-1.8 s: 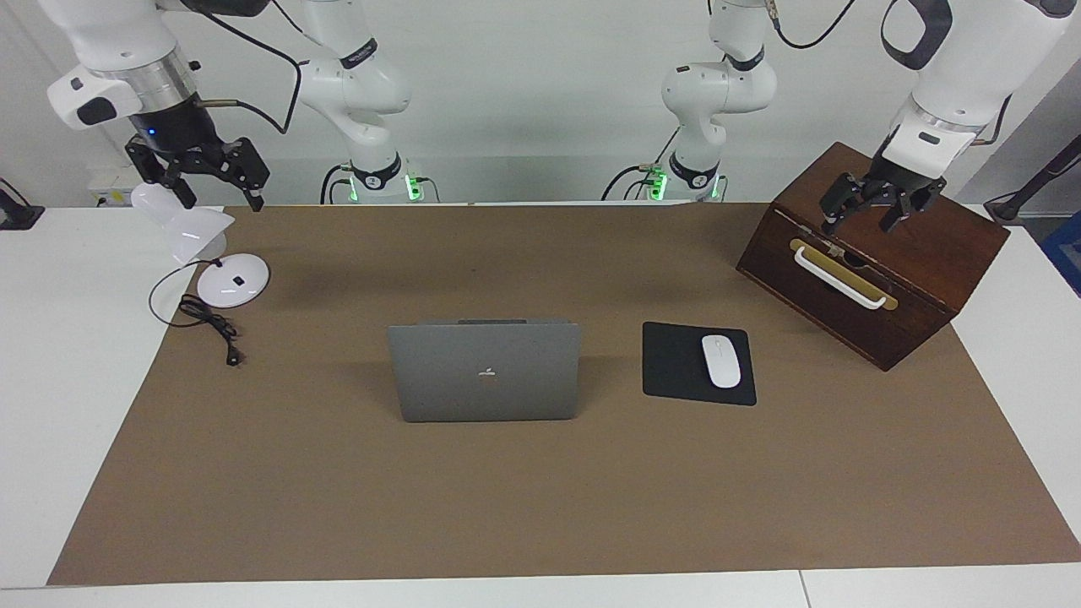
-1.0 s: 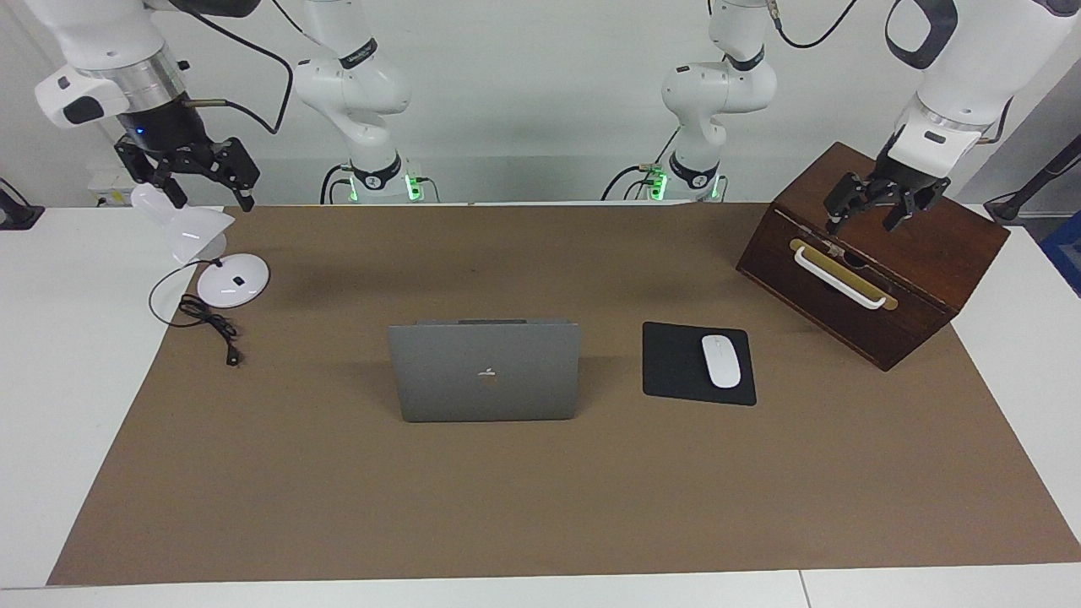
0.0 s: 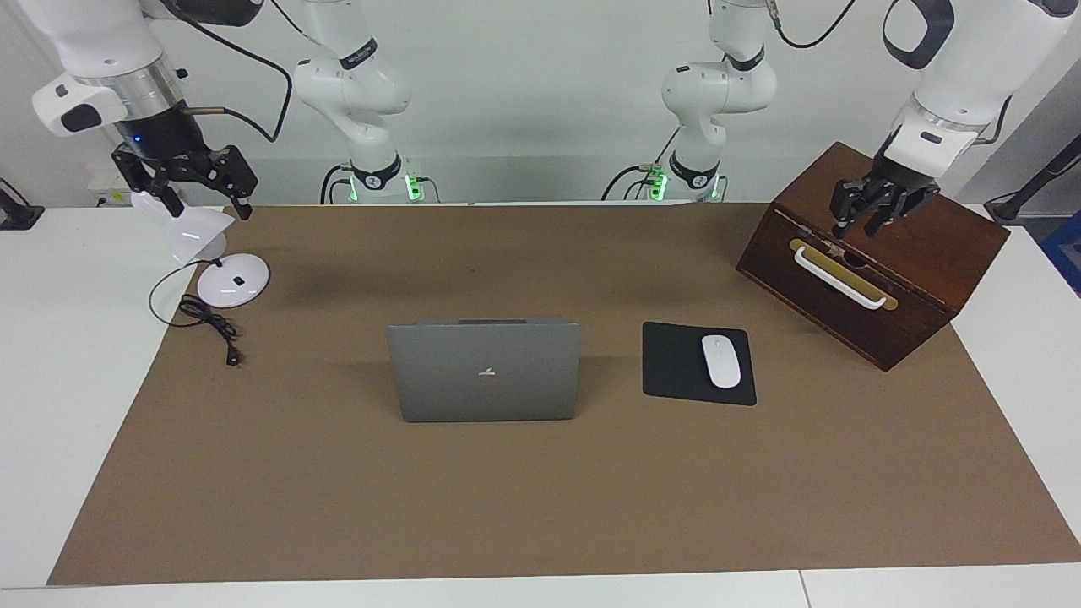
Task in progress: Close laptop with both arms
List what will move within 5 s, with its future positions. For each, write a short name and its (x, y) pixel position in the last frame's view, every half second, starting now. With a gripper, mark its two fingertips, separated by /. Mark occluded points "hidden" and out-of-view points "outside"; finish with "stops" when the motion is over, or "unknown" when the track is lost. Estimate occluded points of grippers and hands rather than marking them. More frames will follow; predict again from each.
robot's left gripper: (839, 233)/(870, 231) (854, 235)/(854, 235) (828, 260)/(829, 260) (767, 275)/(767, 275) (702, 285)/(702, 285) (631, 288)/(631, 288) (586, 297)/(586, 297) (569, 300)/(570, 301) (559, 315)/(559, 315) (559, 326)/(559, 326) (557, 331)/(557, 331)
robot's right gripper: (182, 214)/(245, 216) (172, 257)/(235, 260) (162, 324)/(226, 326) (171, 394)/(197, 394) (225, 427)/(226, 427) (319, 431)/(319, 431) (371, 425)/(371, 425) (399, 412)/(400, 412) (435, 395)/(435, 395) (456, 383)/(456, 383) (461, 379)/(462, 379)

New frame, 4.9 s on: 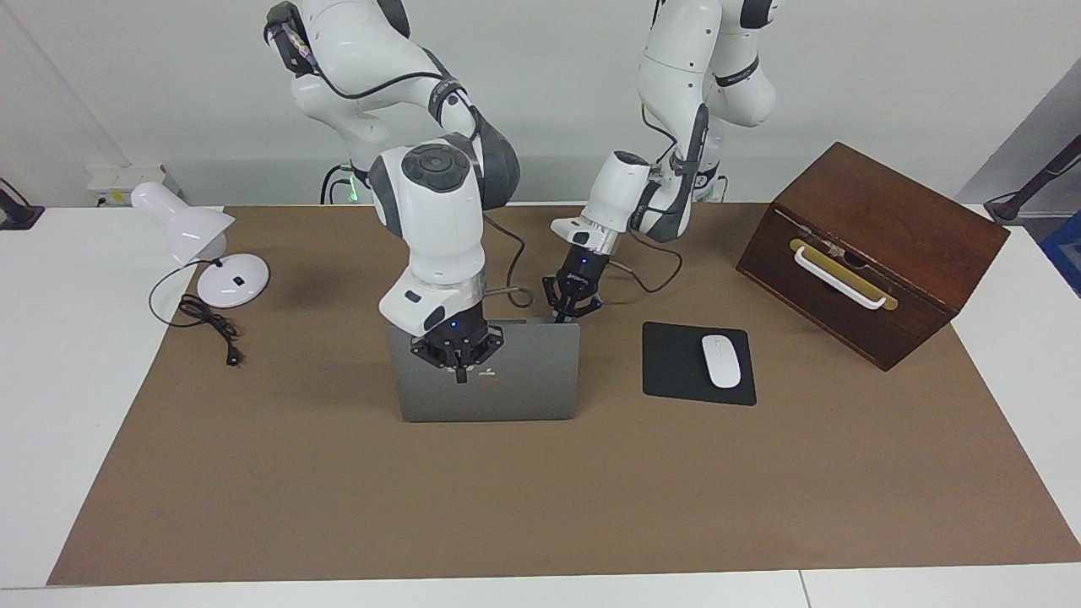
robot's right gripper: (461, 379)/(462, 379) (461, 379)/(462, 379) (463, 373)/(463, 373) (465, 344)/(466, 343) stops

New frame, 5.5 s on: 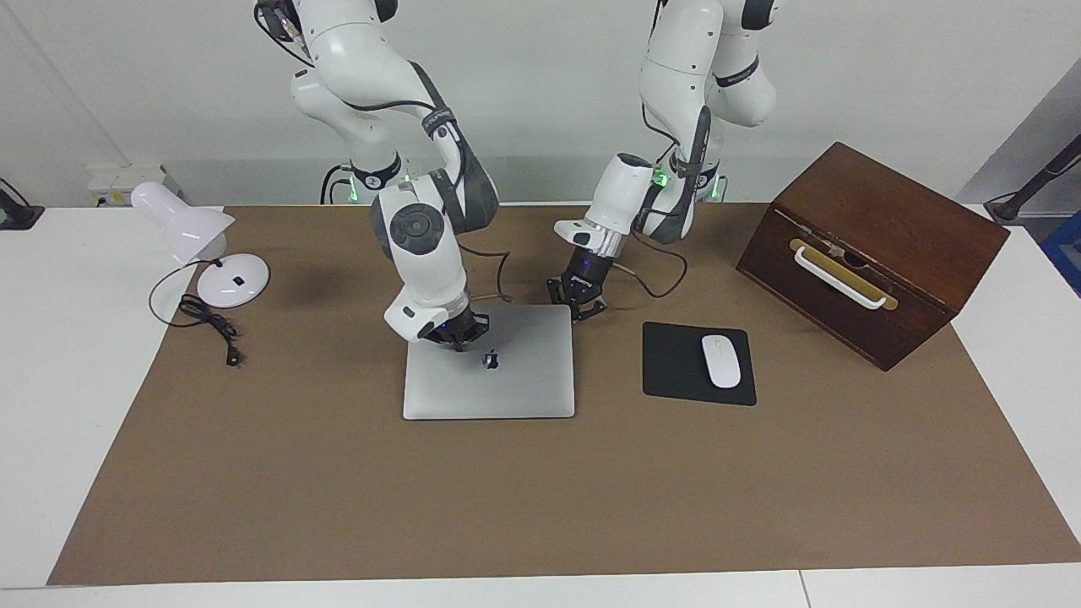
robot's left gripper: (561, 334)/(561, 334) (561, 334)/(561, 334) (561, 334)/(561, 334) (561, 334)/(561, 334) (561, 334)/(561, 334) (562, 334)/(562, 334) (570, 327)/(570, 327) (588, 304)/(588, 304) (602, 291)/(602, 291) (632, 283)/(632, 284) (665, 260)/(668, 261)
robot's right gripper: (460, 348)/(460, 348) (461, 351)/(461, 351) (411, 338)/(412, 338) (341, 309)/(368, 306) (235, 266)/(299, 264) (169, 196)/(235, 199) (210, 201)/(271, 203) (228, 203)/(290, 203) stops

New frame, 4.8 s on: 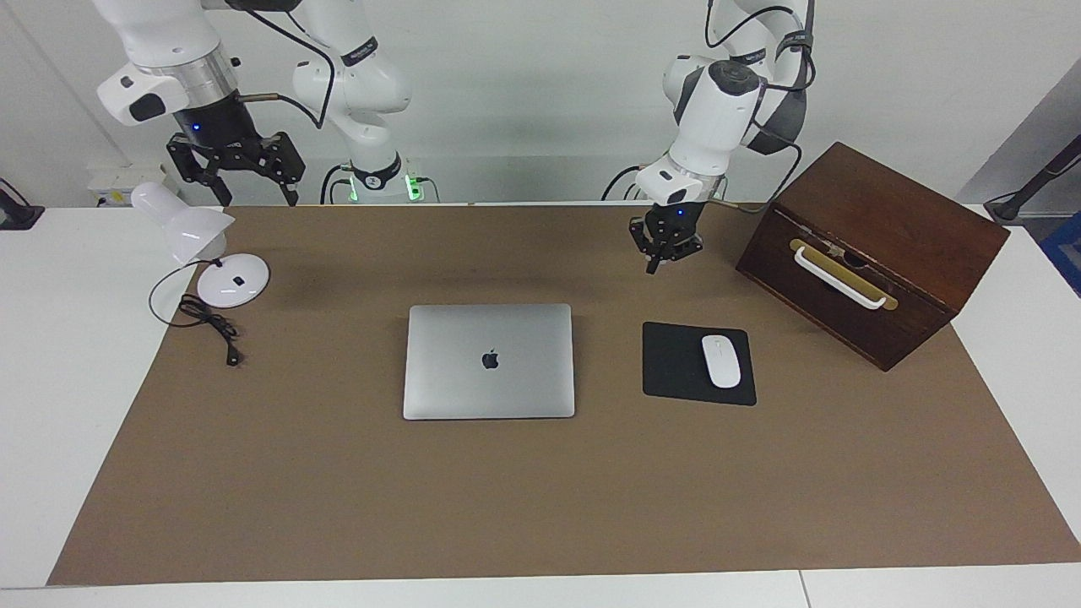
robot's left gripper: (651, 271)/(652, 271) (676, 249)/(700, 254) (714, 226)/(764, 233) (779, 218)/(831, 220) (835, 214)/(891, 212) (843, 218)/(896, 213) (827, 224)/(879, 219) stops

